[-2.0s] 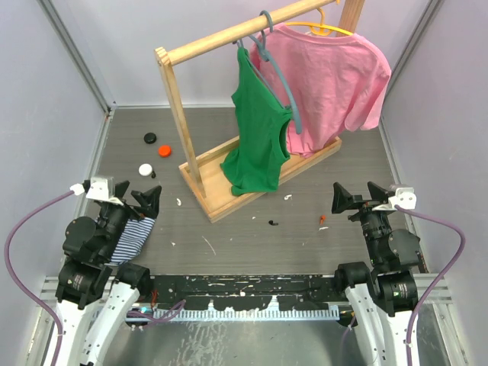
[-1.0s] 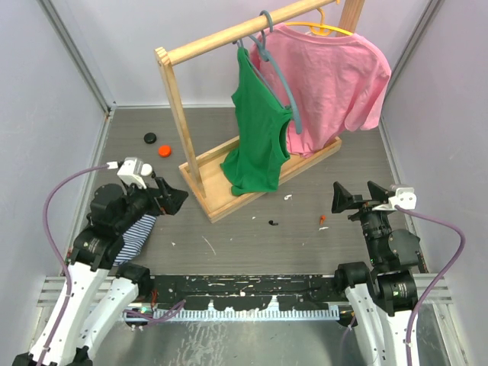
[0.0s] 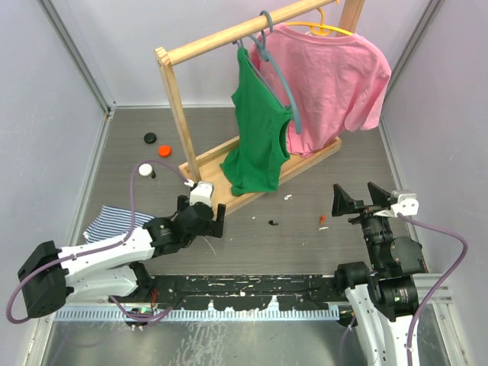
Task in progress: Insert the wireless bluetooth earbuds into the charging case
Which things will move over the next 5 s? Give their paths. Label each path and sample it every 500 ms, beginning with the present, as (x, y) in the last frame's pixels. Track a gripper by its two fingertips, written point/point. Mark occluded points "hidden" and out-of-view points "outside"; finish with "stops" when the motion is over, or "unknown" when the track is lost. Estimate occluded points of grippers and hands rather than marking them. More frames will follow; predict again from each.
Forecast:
wooden clothes rack: (255, 113) (256, 107) (256, 101) (257, 91) (258, 81) stops
green tank top with blue hanger: (258, 130) (257, 124) (256, 118) (253, 109) (248, 100) stops
pink shirt with yellow hanger: (321, 85) (321, 82) (321, 79) (320, 74) (318, 70) stops
robot's left gripper: (195, 214)/(222, 220) (193, 206)/(220, 211) (192, 194)/(217, 196) (190, 174)/(214, 174) (184, 164)/(208, 161) (182, 159)/(205, 156) (168, 159)/(192, 154) (147, 156)/(171, 147) (153, 154)/(175, 146) (157, 155)/(175, 149) (159, 155)/(173, 151)

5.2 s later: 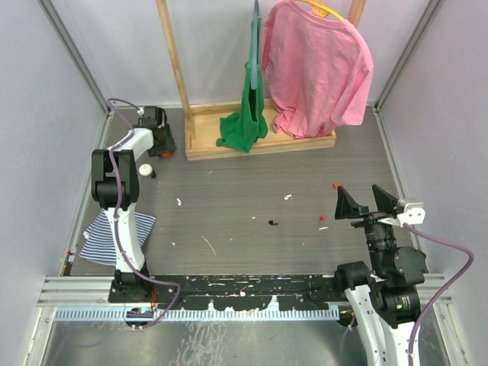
orange charging case: (165, 151) (168, 163) (186, 176) (208, 190) (216, 194) (220, 189) (224, 187) (226, 185) (227, 185) (230, 183) (238, 186)
robot's left gripper: (159, 155)/(172, 151) (162, 165)/(173, 161) (180, 180)/(190, 175) (205, 193)/(214, 186) (215, 198)/(222, 190) (218, 191)/(223, 182) (223, 192)/(228, 183) (223, 192)/(228, 182) (222, 192)/(227, 181) (216, 195)/(227, 181) (200, 192)/(219, 192)
robot's right gripper: (341, 185)/(373, 183) (333, 184)/(364, 181) (317, 181)/(344, 178) (286, 188)/(305, 185) (252, 202)/(270, 194) (235, 198)/(252, 189) (224, 190)/(239, 182) (223, 188)/(235, 183) (224, 187)/(229, 185) (229, 188)/(234, 185) (240, 190)/(245, 187)

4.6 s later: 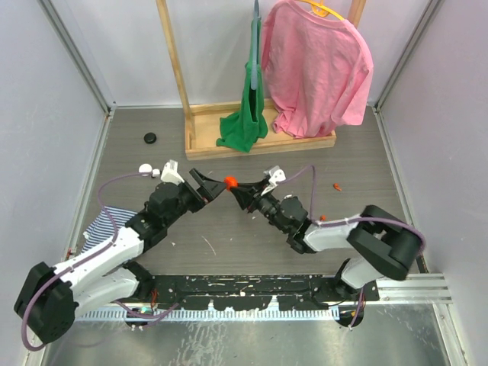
orange charging case: (230, 182) (241, 187) (248, 190) (246, 200) (243, 209) (242, 213) (242, 214) (237, 211) (229, 205) (226, 204) (225, 204)
robot's left gripper: (210, 195)/(225, 184) (200, 192)/(221, 196) (220, 199)/(234, 218) (235, 202)/(240, 229) (242, 206)/(242, 230) (244, 214)/(244, 223) (244, 215)/(244, 221) (240, 211)/(240, 218) (228, 204)/(230, 210) stops
robot's right gripper: (232, 186)/(237, 183) (242, 191)/(247, 187) (250, 194)/(255, 189) (248, 204)/(251, 199) (246, 212)/(247, 206) (245, 215)/(246, 209) (244, 216)/(245, 209) (240, 215)/(244, 196) (233, 213)/(239, 190) (228, 207)/(235, 184) (228, 206)/(235, 182)

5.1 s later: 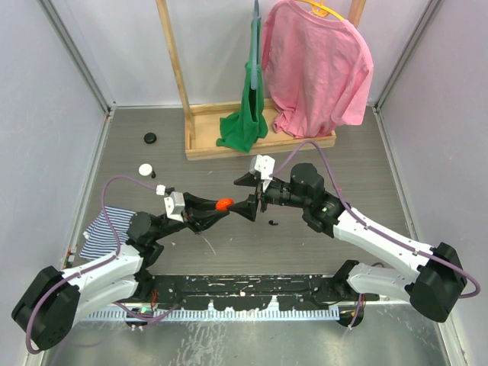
robot's right gripper: (228, 206)/(235, 182) (227, 200)/(234, 177) (228, 190)/(238, 167) (254, 182)/(277, 171) (292, 187)/(319, 189) (306, 204)/(329, 210) (319, 213)/(331, 217) (319, 217)/(328, 220) stops

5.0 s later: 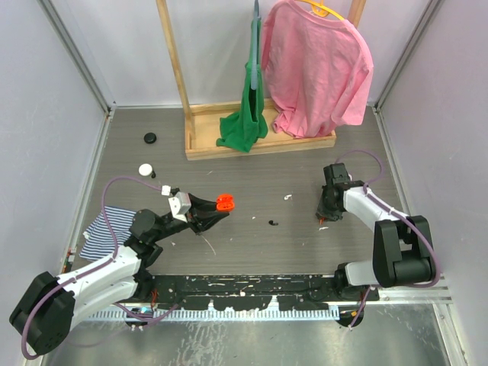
orange charging case: (225, 203) (225, 201) (226, 195) (230, 186) (230, 185) (228, 185) (227, 184) (226, 184) (224, 186) (223, 188) (222, 191)
orange earbud: (322, 220) (316, 209) hidden hidden (245, 177) (232, 182) (228, 184) (226, 186) (224, 188) (223, 190) (222, 192)
robot's left gripper: (226, 205)/(228, 211) (226, 204)/(228, 209) (226, 199)/(229, 205) (231, 188)/(234, 194) (231, 187)/(234, 194) (230, 187)/(232, 193) (229, 187)/(232, 193) (229, 186)/(232, 192) (228, 185)/(231, 191) (225, 189)/(228, 195) (221, 194)/(225, 199)
robot's right gripper: (320, 218)/(325, 220) (310, 203)/(314, 204) (286, 188)/(290, 188) (267, 172)/(271, 171) (243, 178)/(247, 175) (231, 182)/(235, 179) (230, 182)/(233, 179) (227, 184)/(231, 181) (225, 186)/(235, 179) (232, 179)/(245, 170) (247, 178)/(263, 172)

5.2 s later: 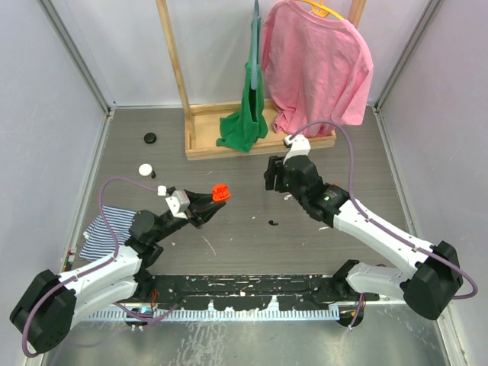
orange earbud: (337, 187) hidden hidden hidden hidden hidden hidden hidden hidden (299, 200) (300, 201)
robot's right gripper: (266, 175)/(283, 174) (304, 177)/(321, 181) (326, 178)/(342, 186) (325, 186)/(339, 193) (328, 178)/(343, 184) (328, 181)/(342, 187) (332, 188)/(337, 190) (322, 194)/(323, 194) (297, 203)/(301, 204) (295, 197)/(303, 197) (297, 198)/(305, 198)

